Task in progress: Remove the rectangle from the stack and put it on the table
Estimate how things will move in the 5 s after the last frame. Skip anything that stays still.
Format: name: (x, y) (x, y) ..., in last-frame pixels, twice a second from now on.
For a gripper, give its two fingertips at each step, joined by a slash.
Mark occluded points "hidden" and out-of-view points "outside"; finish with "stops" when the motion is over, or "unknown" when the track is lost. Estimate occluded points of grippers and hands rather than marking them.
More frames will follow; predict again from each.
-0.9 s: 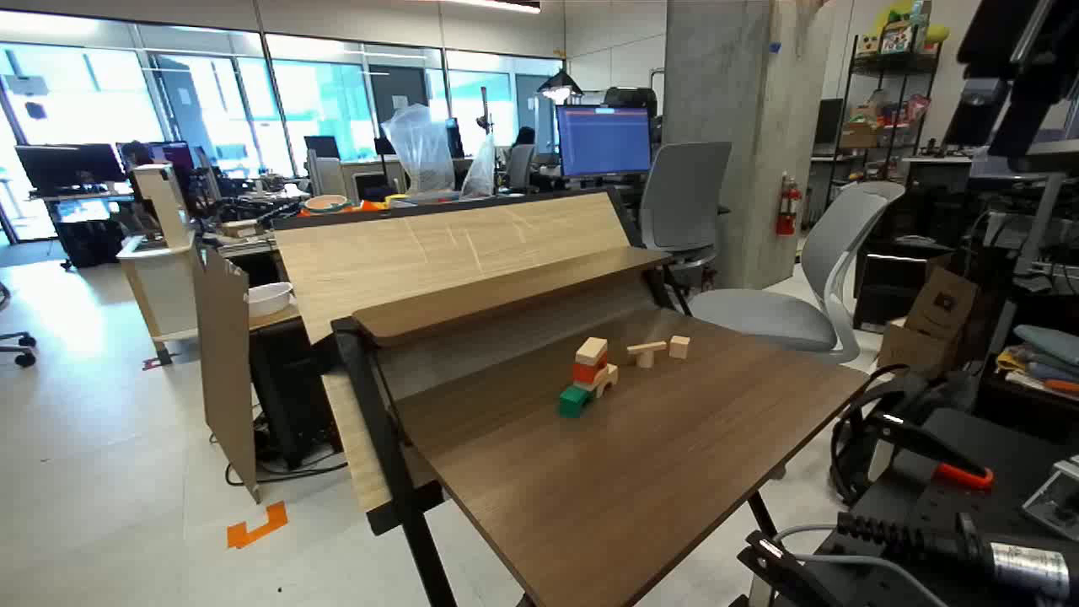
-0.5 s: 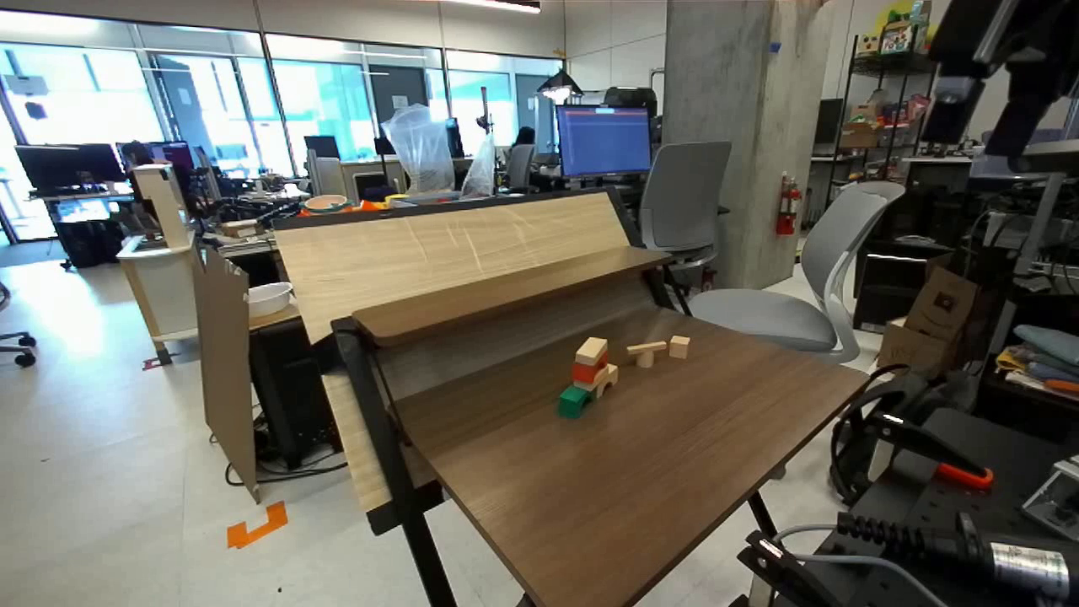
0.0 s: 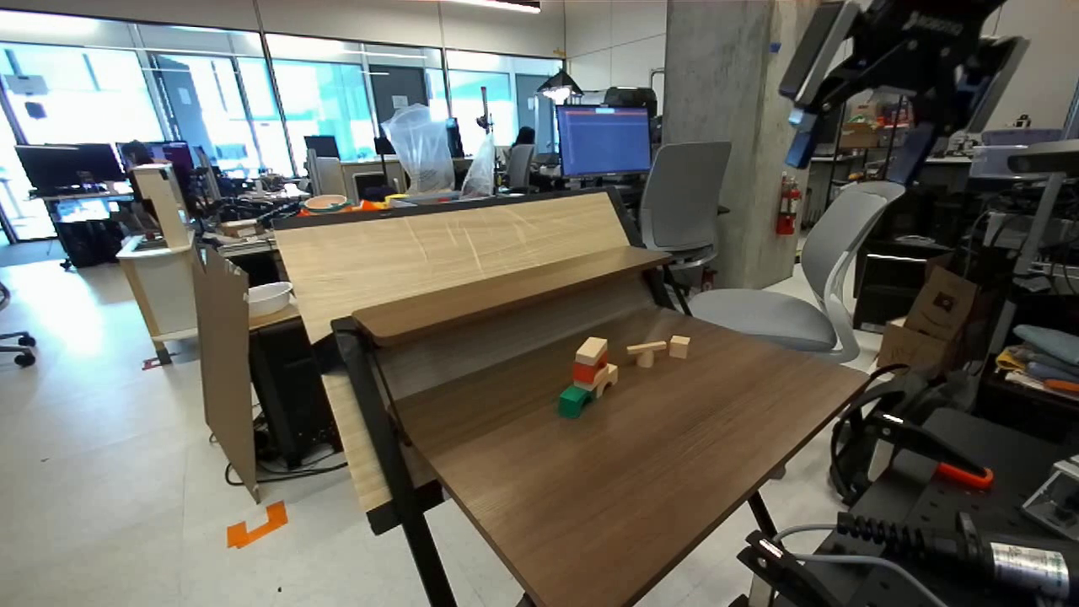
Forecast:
gripper: (894, 180)/(800, 167) (803, 274)/(713, 252) (778, 283)/(704, 255) (730, 286)/(672, 262) (658, 335)/(611, 312) (601, 346)/(557, 324) (613, 344)/(565, 330) (619, 340)/(569, 331) (618, 346)/(569, 337) (607, 350)/(577, 345) (591, 344)/(574, 340)

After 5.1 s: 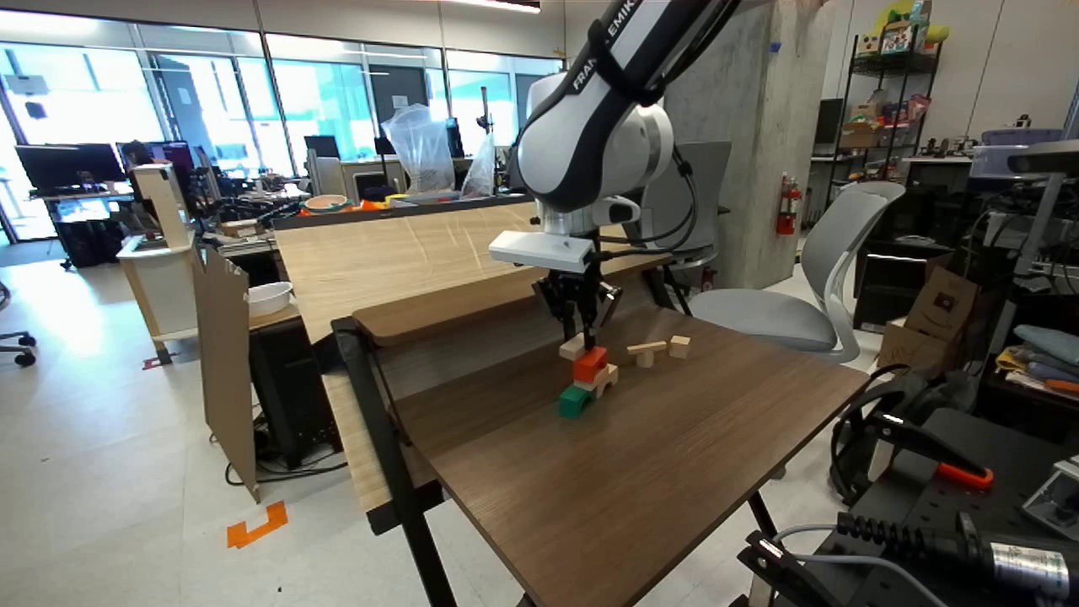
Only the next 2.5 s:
thick wooden rectangular block: (575, 347) (567, 362) (570, 373) (590, 397) (610, 422) (629, 445)
red arch block: (590, 364) (601, 380) (583, 423) stops
flat wooden block: (592, 379) (626, 398) (639, 405) stops
gripper: (589, 345)/(573, 341) (582, 361)/(565, 355) (584, 372)/(567, 366) (596, 382)/(577, 375) (624, 413)/(602, 405) (646, 448)/(622, 438)

